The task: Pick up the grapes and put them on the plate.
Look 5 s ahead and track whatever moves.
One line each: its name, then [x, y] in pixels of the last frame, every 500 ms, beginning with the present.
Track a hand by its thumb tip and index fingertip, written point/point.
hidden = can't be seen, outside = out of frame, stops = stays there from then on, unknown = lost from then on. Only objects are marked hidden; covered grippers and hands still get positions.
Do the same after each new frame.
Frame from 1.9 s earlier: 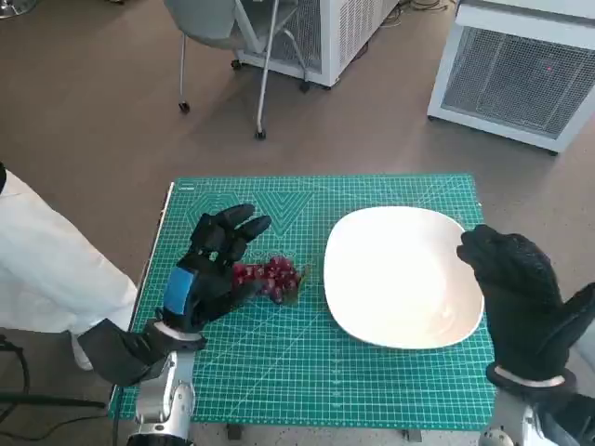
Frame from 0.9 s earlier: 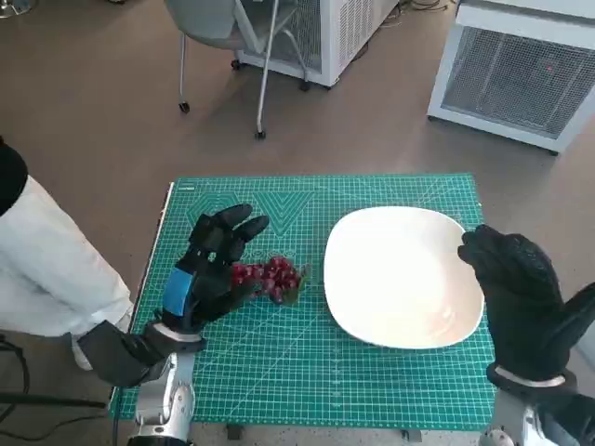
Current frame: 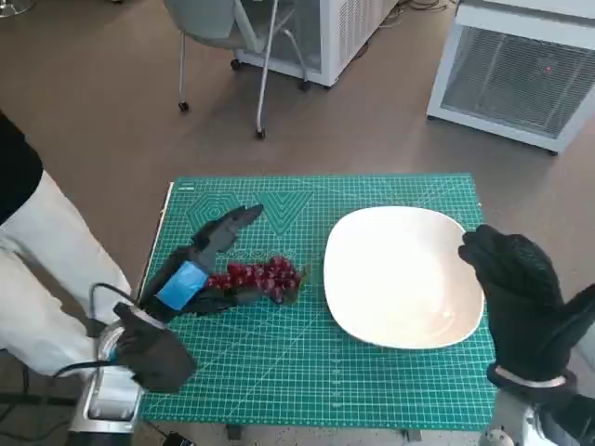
bunch of red grapes with green leaf: [257, 281] [257, 281] [256, 281] [255, 280] [255, 278] [256, 274] [255, 273] [255, 273] [254, 273] [256, 264] [260, 247]
left black-gloved robot hand: [259, 295]/[260, 207] [262, 309]/[274, 230] [263, 304]/[280, 235] [265, 298]/[283, 240] [269, 293]/[287, 240] [271, 290]/[289, 241] [270, 286]/[288, 247] [270, 283]/[287, 253] [270, 280]/[285, 255] [273, 269]/[287, 244] [281, 249]/[299, 224]

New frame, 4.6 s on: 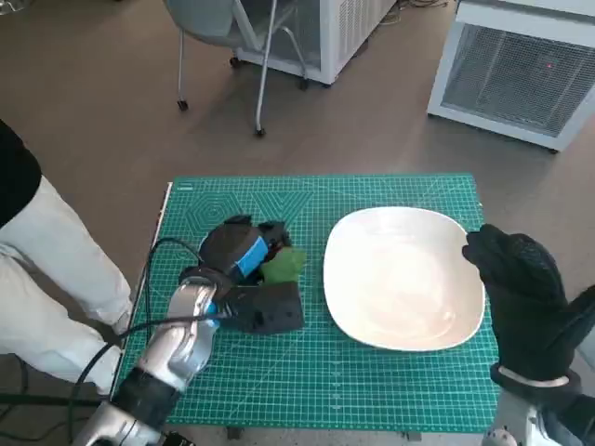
bunch of red grapes with green leaf: [257, 262] [261, 243] [268, 242] [289, 242] [359, 244] [409, 249] [420, 254] [421, 259] [419, 265] [414, 270] [409, 276]
left black-gloved robot hand: [274, 266]/[288, 242] [283, 244]/[301, 219] [290, 243]/[309, 218] [310, 243]/[328, 219] [378, 245]/[396, 223] [429, 249]/[448, 227] [441, 254]/[461, 231] [442, 258]/[464, 235] [427, 257]/[448, 222] [400, 251]/[419, 198] [373, 246]/[390, 173]
right black-gloved robot hand: [593, 289]/[486, 227] [593, 285]/[483, 225] [593, 285]/[483, 226] [593, 287]/[486, 226] [593, 300]/[492, 228] [593, 312]/[509, 232] [593, 318]/[522, 236] stops

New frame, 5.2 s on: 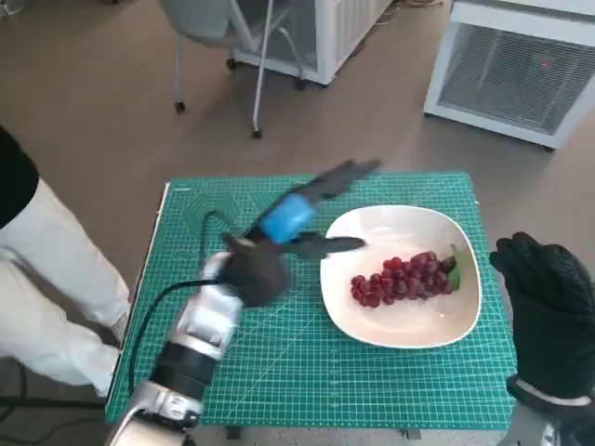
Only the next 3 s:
left black-gloved robot hand: [363, 243]/[378, 164] [296, 248]/[299, 167] [264, 265]/[265, 182] [259, 270]/[258, 187] [260, 275]/[256, 191] [260, 279]/[255, 195] [260, 282]/[254, 197]
right black-gloved robot hand: [593, 316]/[520, 235] [593, 313]/[511, 234] [593, 309]/[506, 231] [593, 307]/[505, 229] stops

